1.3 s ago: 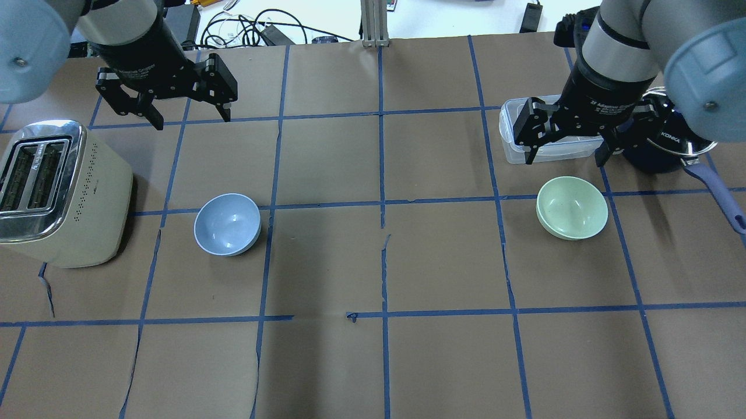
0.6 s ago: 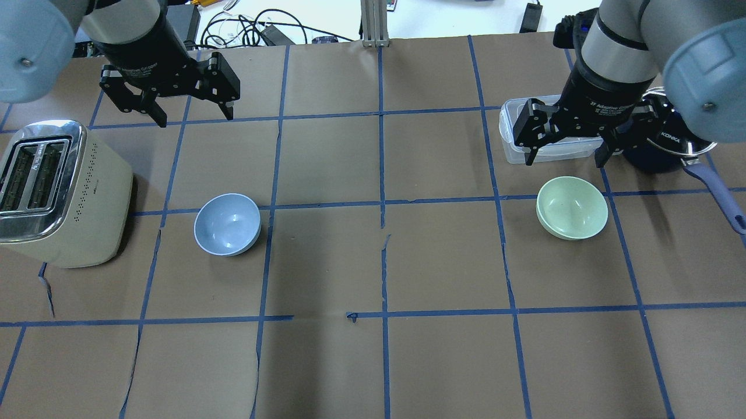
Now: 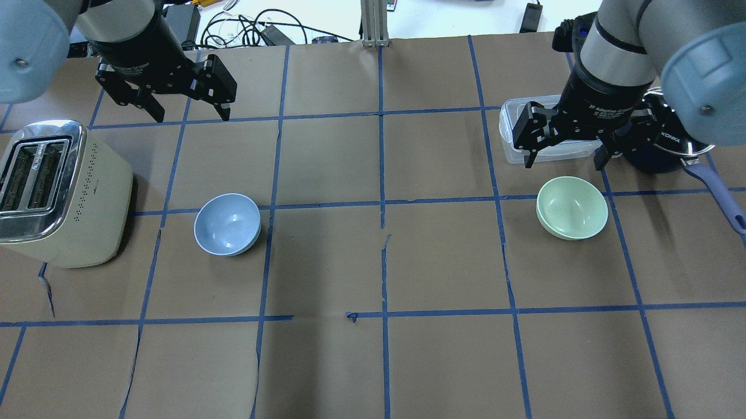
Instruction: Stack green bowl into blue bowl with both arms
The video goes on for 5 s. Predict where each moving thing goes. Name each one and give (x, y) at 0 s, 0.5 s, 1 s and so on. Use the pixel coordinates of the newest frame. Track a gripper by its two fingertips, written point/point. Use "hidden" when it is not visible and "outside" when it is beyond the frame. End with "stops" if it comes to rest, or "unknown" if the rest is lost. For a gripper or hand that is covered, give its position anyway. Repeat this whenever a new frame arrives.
blue bowl: (227, 225) (227, 225) (227, 225) (227, 225) (227, 225) (227, 225) (246, 218) (275, 209) (304, 199) (353, 207) (391, 222)
robot's left gripper: (163, 119)/(223, 118) (164, 123)/(224, 122) (166, 129)/(226, 128) (161, 136)/(217, 135) (156, 190)/(203, 188) (182, 227)/(224, 226) (204, 227)/(223, 227) (238, 203)/(240, 203) (307, 200)/(309, 200) (359, 216)/(361, 215) (362, 227)/(364, 227)
robot's right gripper: (529, 163)/(593, 166) (529, 164)/(593, 167) (529, 164)/(593, 167) (528, 167)/(592, 169) (529, 166)/(591, 169) (521, 164)/(573, 164) (535, 188)/(582, 186) (531, 205)/(575, 202) (525, 211)/(566, 207) (532, 211)/(547, 209) (543, 203)/(545, 203)

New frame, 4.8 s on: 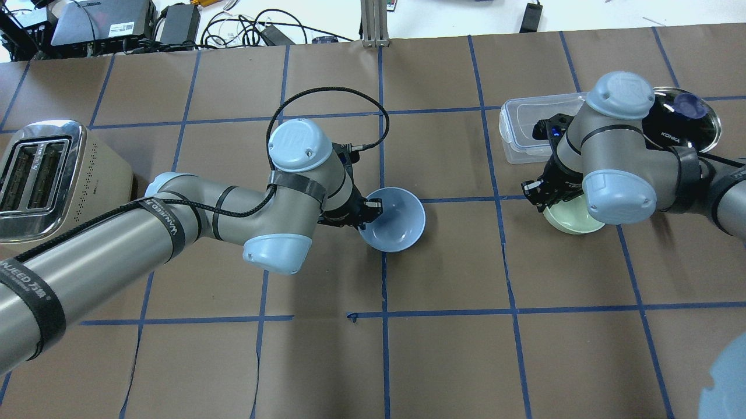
green bowl: (575, 204) (580, 188) (538, 189) (490, 192) (428, 197) (398, 209) (392, 215) (390, 218) stops
robot's left gripper: (363, 224)/(365, 224) (361, 228)/(364, 227) (327, 193)/(354, 189) (250, 131)/(298, 131) (176, 120)/(236, 122) (177, 123)/(236, 122) (182, 131)/(239, 130) (180, 133)/(238, 132) stops
robot's right gripper: (540, 208)/(543, 207) (545, 191)/(547, 191) (523, 164)/(525, 164) (458, 175)/(461, 176) (392, 187)/(395, 188) (366, 200)/(369, 200) (361, 208)/(364, 208) (354, 198)/(378, 203) (383, 151)/(430, 158) (461, 135)/(518, 136) (534, 144)/(600, 136)

